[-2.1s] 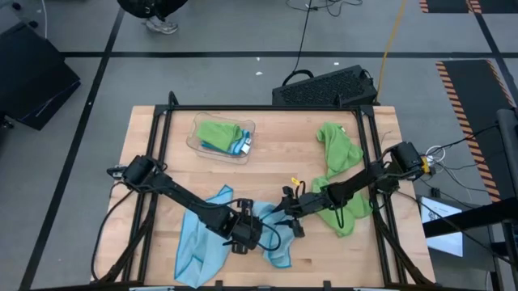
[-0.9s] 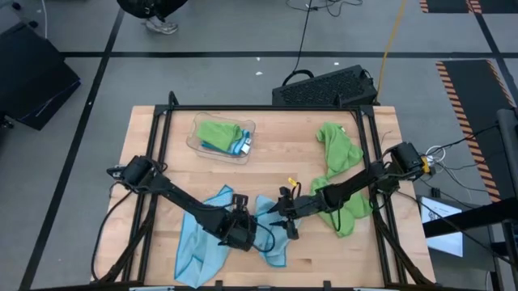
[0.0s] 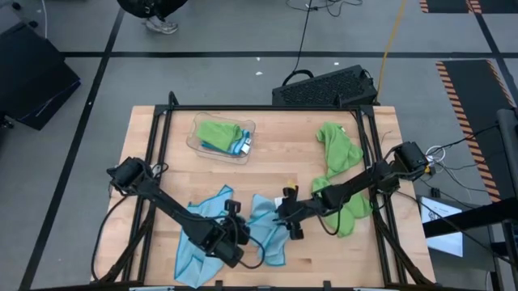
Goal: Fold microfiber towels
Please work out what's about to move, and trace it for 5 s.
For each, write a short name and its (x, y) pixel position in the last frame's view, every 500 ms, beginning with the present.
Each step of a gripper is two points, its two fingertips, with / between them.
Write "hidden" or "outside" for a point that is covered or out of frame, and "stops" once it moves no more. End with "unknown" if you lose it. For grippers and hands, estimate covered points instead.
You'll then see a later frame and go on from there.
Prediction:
light blue microfiber towel with white tag: (270, 228) (267, 227) (264, 214) (263, 209) (263, 209) (263, 209) (263, 209) (263, 209) (264, 210) (263, 209) (271, 206)
robot's left gripper: (245, 220)/(245, 220) (247, 212)/(247, 212) (248, 197)/(248, 197) (249, 195)/(249, 195) (249, 195)/(249, 195) (249, 195)/(249, 196) (249, 196)/(249, 196) (249, 195)/(249, 196) (249, 196)/(249, 196) (250, 197)/(250, 197) (260, 197)/(260, 197)
robot's right gripper: (277, 224)/(275, 213) (284, 238)/(281, 229) (294, 238)/(293, 231) (298, 218)/(299, 212) (300, 215)/(305, 204) (306, 228)/(308, 216) (303, 222)/(306, 210) (298, 225)/(299, 214) (301, 227)/(300, 222) (300, 214)/(300, 213) (302, 189)/(302, 188)

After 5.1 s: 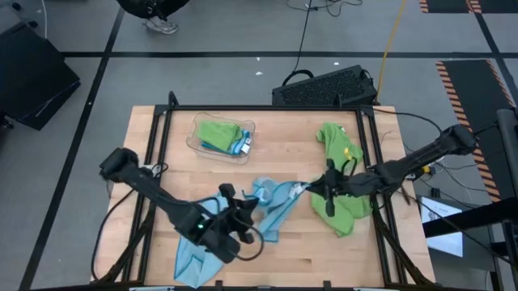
robot's left gripper: (259, 199)/(259, 199) (252, 205)/(252, 206) (258, 213)/(259, 215) (255, 212)/(256, 221) (255, 226)/(255, 236) (263, 241)/(261, 249) (266, 235)/(264, 243) (263, 229)/(261, 235) (260, 230)/(260, 231) (257, 201)/(257, 201) (240, 182)/(240, 182)
robot's right gripper: (304, 187)/(304, 187) (310, 179)/(310, 178) (310, 190)/(310, 190) (310, 190)/(310, 190) (310, 190)/(310, 190) (309, 188)/(309, 188) (307, 190)/(307, 189) (307, 190)/(307, 190) (307, 190)/(307, 190) (306, 192)/(306, 190) (305, 199)/(305, 194)

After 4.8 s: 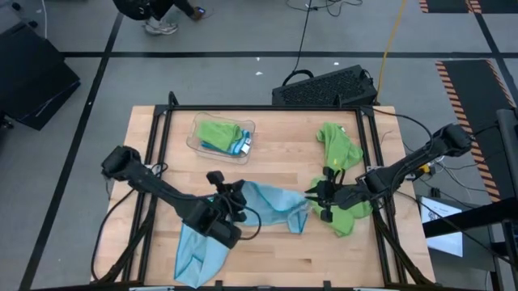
light blue microfiber towel with white tag: (272, 205) (272, 206) (271, 206) (271, 206) (271, 206) (271, 206) (272, 207) (274, 208) (280, 212) (283, 202) (279, 225)
robot's left gripper: (243, 180)/(243, 180) (241, 182)/(241, 182) (240, 182)/(241, 182) (241, 182)/(241, 183) (241, 183)/(241, 183) (241, 183)/(241, 183) (243, 184)/(243, 184) (246, 197)/(246, 197) (244, 211)/(244, 211) (231, 208)/(231, 208) (226, 244)/(226, 244)
robot's right gripper: (305, 197)/(305, 193) (305, 213)/(305, 205) (300, 236)/(297, 227) (298, 234)/(295, 226) (293, 233)/(290, 227) (294, 228)/(292, 222) (293, 224)/(292, 222) (296, 224)/(296, 224) (315, 195)/(315, 195) (334, 173)/(334, 173) (332, 211)/(332, 211)

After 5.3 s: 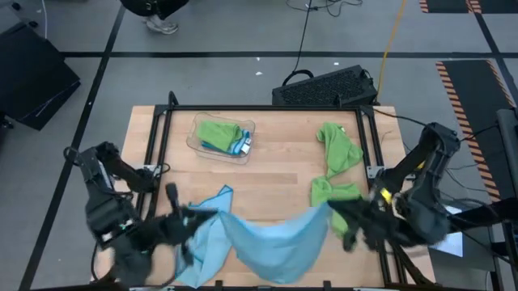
light blue microfiber towel with white tag: (276, 244) (272, 196) (269, 196) stops
robot's left gripper: (220, 208)/(220, 208) (221, 168)/(221, 168) (224, 175)/(224, 175) (224, 196)/(224, 196) (230, 208)/(231, 208) (229, 209)/(229, 210) (229, 206)/(229, 206) (229, 183)/(230, 184) (226, 198)/(227, 198) (231, 200)/(231, 200) (222, 164)/(222, 164)
robot's right gripper: (326, 199)/(326, 199) (309, 163)/(309, 163) (305, 170)/(305, 170) (307, 181)/(307, 181) (308, 190)/(308, 190) (309, 191)/(309, 191) (309, 191)/(309, 190) (309, 173)/(309, 173) (309, 193)/(309, 193) (309, 189)/(309, 188) (307, 151)/(307, 151)

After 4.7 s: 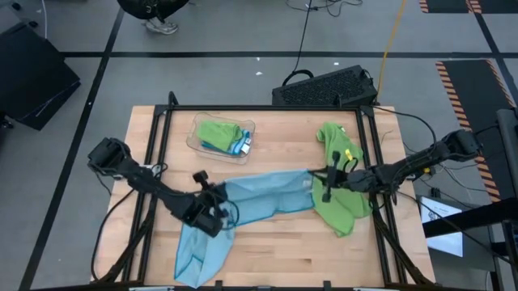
robot's left gripper: (225, 181)/(225, 182) (221, 165)/(221, 165) (227, 189)/(228, 189) (230, 201)/(230, 202) (231, 202)/(231, 203) (232, 209)/(232, 209) (232, 211)/(232, 211) (231, 211)/(232, 211) (231, 212)/(231, 213) (231, 211)/(232, 214) (220, 216)/(221, 221)
robot's right gripper: (308, 171)/(308, 171) (304, 162)/(304, 162) (306, 173)/(306, 173) (307, 178)/(307, 178) (308, 183)/(308, 182) (310, 188)/(310, 188) (311, 193)/(311, 193) (312, 197)/(312, 197) (313, 197)/(312, 197) (314, 202)/(313, 199) (316, 203)/(314, 196)

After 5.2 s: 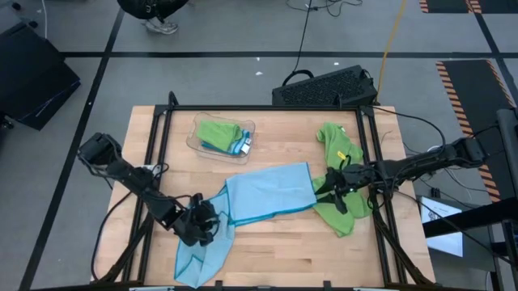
light blue microfiber towel with white tag: (270, 192) (270, 193) (270, 193) (270, 193) (270, 193) (270, 193) (270, 193) (269, 194) (269, 197) (271, 200) (272, 203)
light blue microfiber towel: (203, 240) (198, 237) (193, 233) (188, 230) stops
robot's left gripper: (218, 217)/(219, 222) (202, 217)/(204, 222) (191, 205)/(194, 209) (209, 205)/(211, 210) (237, 218)/(237, 223) (237, 218)/(238, 230) (237, 216)/(238, 220) (237, 219)/(237, 220) (244, 222)/(244, 222) (248, 231)/(248, 232) (251, 231)/(250, 238)
robot's right gripper: (316, 201)/(315, 195) (325, 201)/(326, 196) (333, 204)/(335, 198) (325, 200)/(325, 193) (316, 203)/(317, 196) (316, 205)/(316, 197) (314, 206)/(314, 198) (297, 211)/(297, 203) (258, 229)/(258, 216) (248, 231)/(247, 221) (248, 230)/(248, 229)

